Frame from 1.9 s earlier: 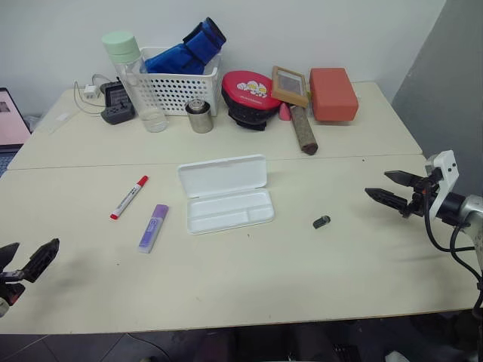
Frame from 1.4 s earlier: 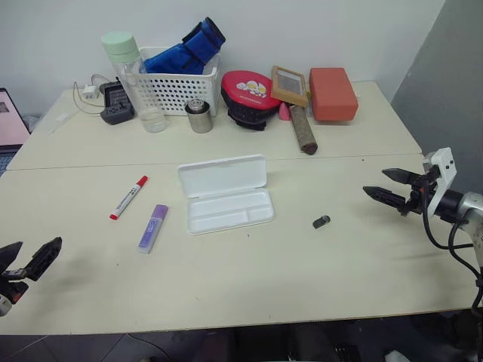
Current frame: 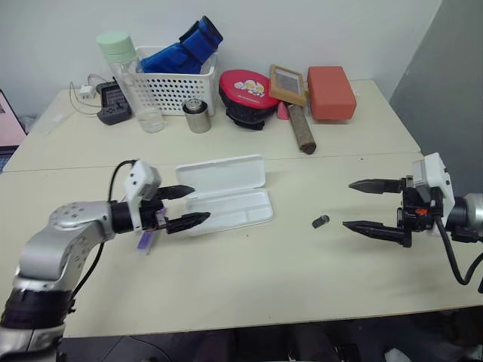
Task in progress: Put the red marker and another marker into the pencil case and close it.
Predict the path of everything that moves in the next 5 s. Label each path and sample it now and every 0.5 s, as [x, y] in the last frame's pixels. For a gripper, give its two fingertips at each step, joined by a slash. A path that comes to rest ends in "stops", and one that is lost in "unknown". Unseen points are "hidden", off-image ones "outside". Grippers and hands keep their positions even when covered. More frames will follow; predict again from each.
white plastic pencil case: [226, 195] [226, 195] [226, 195] [226, 195] [229, 202] [232, 213] [237, 231] [241, 237] stops
left gripper: [195, 190]/[211, 215] [214, 206]/[222, 233] [232, 216]/[239, 242] [237, 220]/[242, 239] [241, 231]/[244, 242] [245, 244]/[247, 251] [250, 264]/[251, 268] [253, 270]/[254, 276] [256, 271]/[258, 288] [259, 263]/[263, 297] [258, 205]/[273, 238]
right gripper: [349, 186]/[343, 223] [334, 193]/[325, 232] [331, 196]/[321, 236] [331, 196]/[321, 235] [332, 195]/[323, 235] [334, 195]/[324, 235] [334, 203]/[326, 245] [334, 209]/[327, 253] [334, 210]/[328, 254] [332, 213]/[327, 257] [330, 175]/[325, 222]

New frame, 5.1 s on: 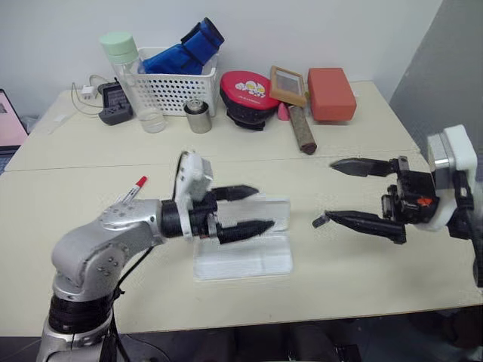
red-capped marker: [129, 198] [129, 198] [129, 198] [129, 198] [129, 198] [132, 199] [172, 212] [215, 235] [247, 245] [241, 242] [244, 253]
left gripper: [258, 191]/[275, 223] [188, 176]/[211, 198] [116, 180]/[143, 191] [125, 192]/[150, 201] [128, 195]/[143, 201] [132, 198]/[141, 201] [171, 209]/[178, 215] [215, 231]/[219, 240] [247, 240]/[249, 250] [243, 234]/[244, 246] [242, 229]/[245, 250]
right gripper: [330, 165]/[325, 213] [305, 155]/[299, 201] [286, 154]/[279, 198] [287, 152]/[278, 198] [291, 149]/[281, 195] [291, 151]/[282, 197] [301, 160]/[292, 206] [311, 172]/[304, 218] [317, 179]/[310, 224] stops

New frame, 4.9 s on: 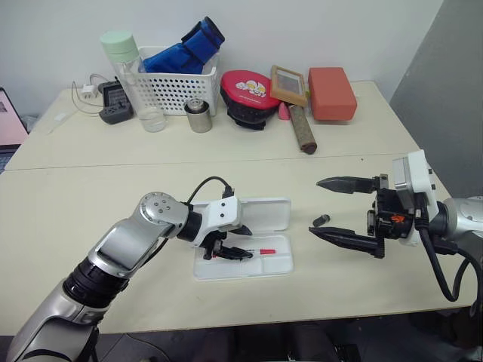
purple highlighter: hidden hidden [153, 228] [153, 228] [154, 228] [158, 221] [165, 197] [171, 174] [214, 216] [222, 254] [223, 263]
left gripper: [252, 234]/[253, 256] [200, 211]/[215, 227] [148, 189]/[178, 198] [138, 214]/[170, 218] [150, 221]/[177, 224] [154, 215]/[172, 219] [161, 189]/[178, 197] [169, 164]/[184, 175] [218, 207]/[223, 225] [226, 245]/[228, 263] [227, 254]/[228, 272]
right gripper: [316, 184]/[309, 229] [311, 169]/[305, 216] [306, 154]/[301, 202] [298, 154]/[296, 201] [299, 157]/[298, 204] [302, 165]/[302, 212] [307, 163]/[307, 210] [313, 160]/[312, 207] [325, 163]/[321, 211] [330, 165]/[322, 213] [331, 165]/[323, 212]

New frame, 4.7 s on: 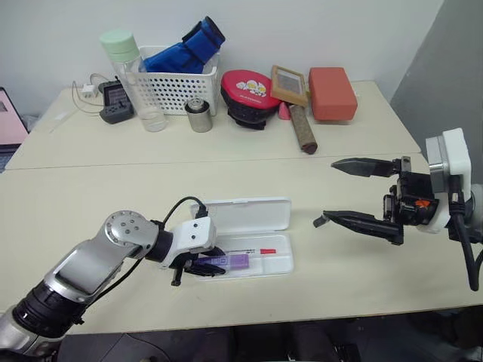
purple highlighter: [220, 263] [225, 263] [230, 264] [234, 265] [232, 271] stops
small dark gray eraser: [321, 222] [321, 222] [321, 222] [321, 222] [321, 222] [321, 222] [321, 222] [321, 222] [320, 221] [312, 222] [291, 242]
left gripper: [225, 254]/[226, 272] [229, 253]/[230, 271] [234, 253]/[235, 271] [237, 250]/[239, 272] [243, 235]/[246, 270] [264, 195]/[271, 234] [269, 183]/[278, 225] [269, 184]/[279, 226] [267, 184]/[278, 225] [264, 190]/[273, 233] [247, 217]/[251, 263]
right gripper: [331, 165]/[323, 213] [331, 165]/[323, 212] [332, 164]/[323, 211] [332, 164]/[323, 210] [332, 165]/[323, 211] [331, 177]/[323, 218] [324, 196]/[319, 226] [317, 197]/[320, 221] [315, 210]/[320, 225] [310, 219]/[312, 227] [290, 239]/[291, 248]

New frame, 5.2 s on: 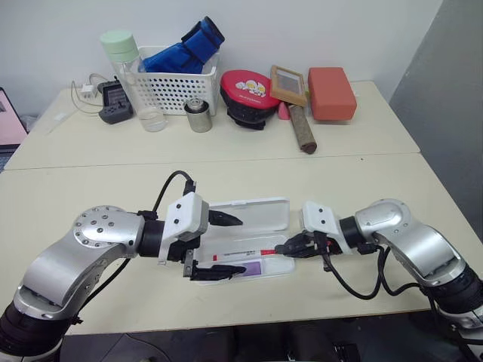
white plastic pencil case: [241, 241] [241, 241] [241, 241] [241, 241] [241, 241] [241, 241] [241, 244] [241, 248] [242, 252] [244, 258] [244, 259]
small dark gray eraser: [285, 248] [281, 261] [275, 260] [273, 260] [273, 260] [273, 260] [273, 260] [273, 260] [273, 260] [273, 260] hidden
left gripper: [243, 223]/[247, 269] [246, 223]/[250, 270] [246, 221]/[250, 268] [243, 199]/[249, 243] [235, 166]/[243, 202] [229, 156]/[237, 184] [230, 175]/[235, 189] [237, 200]/[238, 203] [245, 224]/[246, 227] [249, 250]/[250, 253] [253, 263]/[253, 267]
right gripper: [283, 245]/[283, 254] [280, 257]/[280, 266] [277, 249]/[279, 278] [280, 263]/[283, 288] [274, 280]/[276, 289] [267, 286]/[267, 289] [265, 287]/[265, 290] [265, 286]/[265, 289] [267, 286]/[267, 289] [269, 284]/[269, 287] [271, 283]/[271, 286]

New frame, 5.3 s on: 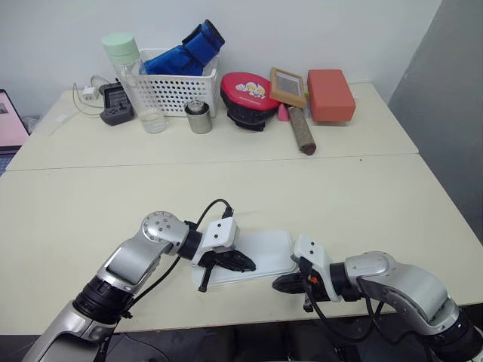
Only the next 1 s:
left gripper: [254, 265]/[255, 269] [257, 241]/[259, 244] [195, 152]/[214, 164]
right gripper: [272, 284]/[272, 287] [274, 283]/[274, 286] [303, 178]/[293, 188]

